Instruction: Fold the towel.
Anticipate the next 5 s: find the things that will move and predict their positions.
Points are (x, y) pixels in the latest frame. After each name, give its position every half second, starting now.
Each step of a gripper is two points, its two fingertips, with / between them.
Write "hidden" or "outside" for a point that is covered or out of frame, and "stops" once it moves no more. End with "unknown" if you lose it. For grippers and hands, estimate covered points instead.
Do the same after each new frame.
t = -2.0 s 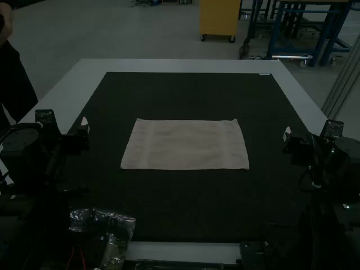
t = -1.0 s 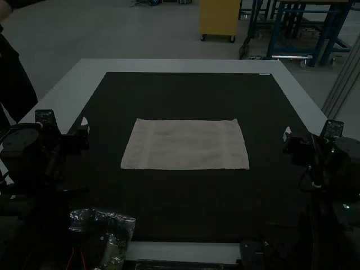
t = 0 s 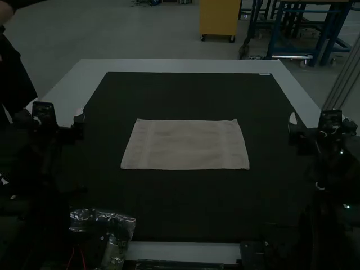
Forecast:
robot's left gripper: (41, 104)/(80, 106) (31, 68)/(73, 73) (78, 97)/(106, 97) (102, 127)/(125, 127) (109, 132)/(130, 132) (117, 128)/(137, 130) (120, 127)/(140, 128) (128, 129)/(134, 129) (131, 122)/(131, 122) (129, 122)/(129, 122) (123, 129)/(123, 129)
robot's right gripper: (297, 117)/(335, 112) (314, 77)/outside (282, 92)/(311, 92) (262, 122)/(286, 124) (239, 137)/(259, 136) (234, 134)/(253, 134) (227, 129)/(245, 128) (232, 129)/(241, 128) (237, 128)/(237, 128) (238, 122)/(238, 122) (243, 126)/(243, 126)

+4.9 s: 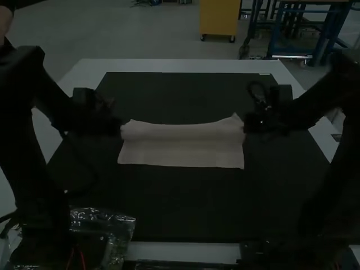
beige towel: (183, 144) (182, 148) (183, 152) (183, 157) (183, 157) (183, 157) (184, 156) (185, 155) (183, 154) (179, 153) (169, 154)
robot's left gripper: (123, 127)/(123, 127) (121, 130)/(121, 130) (118, 130)/(118, 130) (109, 145)/(121, 148) (89, 133)/(112, 136) (88, 131)/(112, 133) (89, 130)/(113, 132) stops
robot's right gripper: (243, 125)/(243, 125) (245, 136)/(245, 136) (247, 141)/(247, 141) (242, 154)/(254, 154) (237, 148)/(258, 147) (234, 157)/(254, 156) (242, 156)/(248, 156) (237, 151)/(237, 151) (246, 138)/(246, 138) (207, 130)/(207, 130) (177, 137)/(177, 137)

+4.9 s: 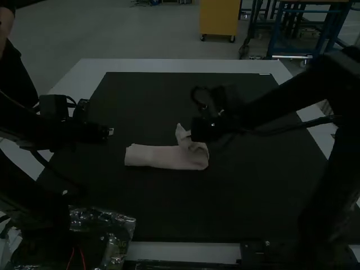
beige towel: (170, 154) (165, 154) (160, 153) (157, 154) stops
robot's left gripper: (89, 128)/(113, 129) (88, 128)/(112, 129) (81, 130)/(106, 130) (77, 129)/(102, 129) (76, 130)/(101, 130) (76, 131)/(101, 130) stops
robot's right gripper: (183, 137)/(183, 137) (162, 137)/(162, 137) (149, 137)/(149, 137) (139, 141)/(139, 141) (120, 135)/(137, 134) (121, 118)/(139, 114) (150, 135)/(164, 118) (157, 128)/(162, 121) (157, 125)/(157, 125) (155, 136)/(155, 136) (151, 144)/(151, 144)

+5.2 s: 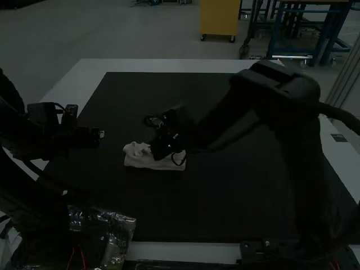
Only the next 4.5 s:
robot's left gripper: (78, 133)/(103, 132) (79, 133)/(104, 132) (80, 138)/(104, 135) (85, 99)/(109, 97) (63, 46)/(93, 41) (23, 37)/(60, 34) (13, 47)/(56, 44) (47, 92)/(82, 91) (49, 124)/(83, 118) (49, 124)/(83, 119)
robot's right gripper: (147, 149)/(147, 149) (143, 153)/(143, 153) (143, 153)/(143, 153) (166, 86)/(166, 86) outside outside outside (301, 107)/(340, 110) (291, 130)/(326, 132) (280, 132)/(314, 131)

